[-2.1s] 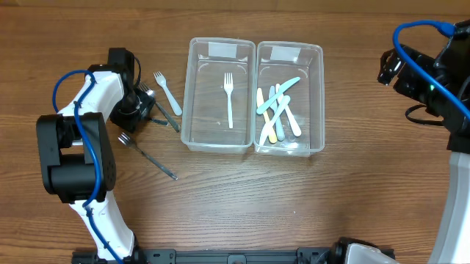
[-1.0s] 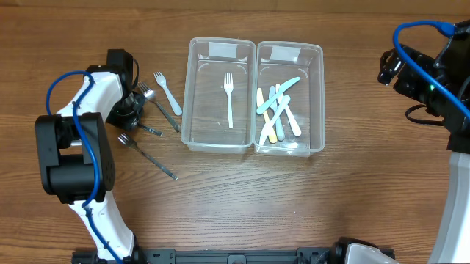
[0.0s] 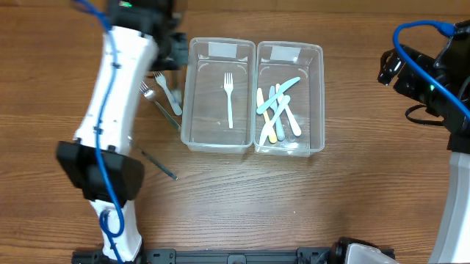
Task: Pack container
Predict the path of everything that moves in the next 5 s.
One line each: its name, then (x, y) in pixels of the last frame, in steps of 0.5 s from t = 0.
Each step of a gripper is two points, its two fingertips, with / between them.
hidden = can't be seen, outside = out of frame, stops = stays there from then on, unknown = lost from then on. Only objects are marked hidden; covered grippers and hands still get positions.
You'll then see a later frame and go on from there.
metal fork: (175, 73) (218, 89) (222, 107) stops
metal fork: (159, 107) (159, 107) (159, 107) (159, 107) (159, 107) (159, 107) (159, 107) (159, 111) (149, 103) (201, 78) (222, 105)
robot's left gripper: (176, 65)/(176, 65) (220, 83)/(221, 83) (172, 89)/(207, 86) (135, 110)/(167, 97) (154, 115)/(169, 104) (152, 110)/(165, 99) (156, 122)/(170, 110) (163, 119)/(163, 119) (152, 110)/(152, 109) (201, 78)/(201, 78) (220, 111)/(226, 111)

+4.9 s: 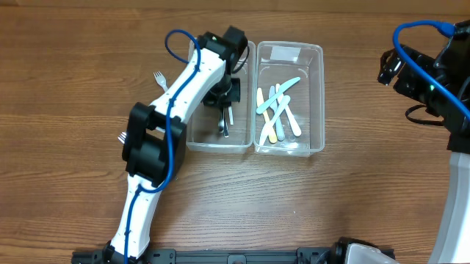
light blue plastic fork: (167, 93) (167, 93) (167, 93) (167, 93) (167, 93) (162, 101) (156, 98) (162, 79) (205, 77) (211, 105) (209, 105)
white plastic fork: (228, 98) (242, 90) stops
robot's left gripper: (221, 107)/(224, 107) (193, 77)/(224, 76) (126, 70)/(155, 57) (145, 94)/(169, 82) (153, 103)/(173, 91) (163, 103)/(163, 103) (161, 110)/(161, 110) (154, 68)/(154, 68) (209, 67)/(209, 67) (188, 93)/(216, 93) (140, 86)/(172, 78)

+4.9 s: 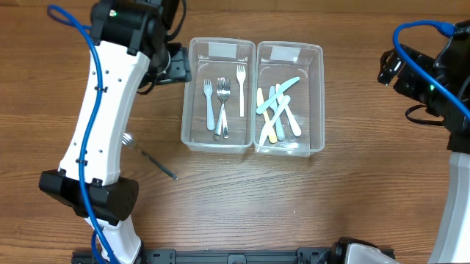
metal fork: (147, 155) (147, 155) (147, 155) (147, 155) (147, 155) (147, 155) (148, 150) (149, 142) (179, 125) (215, 105) (223, 105)
robot's left gripper: (149, 83)/(180, 76) (112, 137)/(138, 130) (96, 164)/(130, 135) (134, 166)/(154, 141) (142, 174)/(159, 152) (142, 170)/(157, 153) (153, 156)/(155, 154) (153, 152)/(153, 152) (162, 81)/(162, 80) (214, 88)/(215, 88) (180, 77)/(217, 79)

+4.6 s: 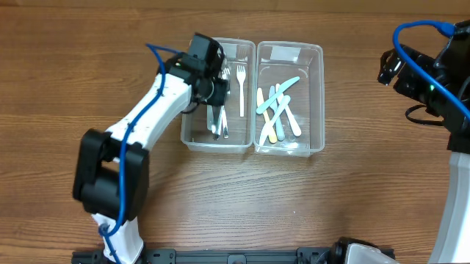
metal fork: (222, 101) (223, 107) (224, 112) stops
robot's left gripper: (214, 96)/(225, 98) (159, 69)/(200, 71) (82, 95)/(132, 92) (70, 97)/(120, 90) stops
robot's right gripper: (384, 57)/(425, 74) (384, 57)/(425, 74) (384, 57)/(425, 74) (384, 57)/(425, 74) (384, 61)/(429, 76) (386, 94)/(435, 103) (329, 146)/(364, 148) (318, 159)/(352, 157) (316, 161)/(349, 159) stops

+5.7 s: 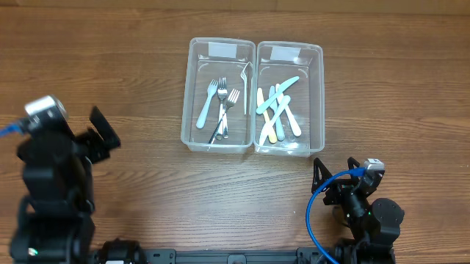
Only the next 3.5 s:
robot's left gripper: (48, 128)/(96, 108) (80, 169)/(115, 148) (88, 174)/(126, 159) (91, 175)/(130, 163) stops

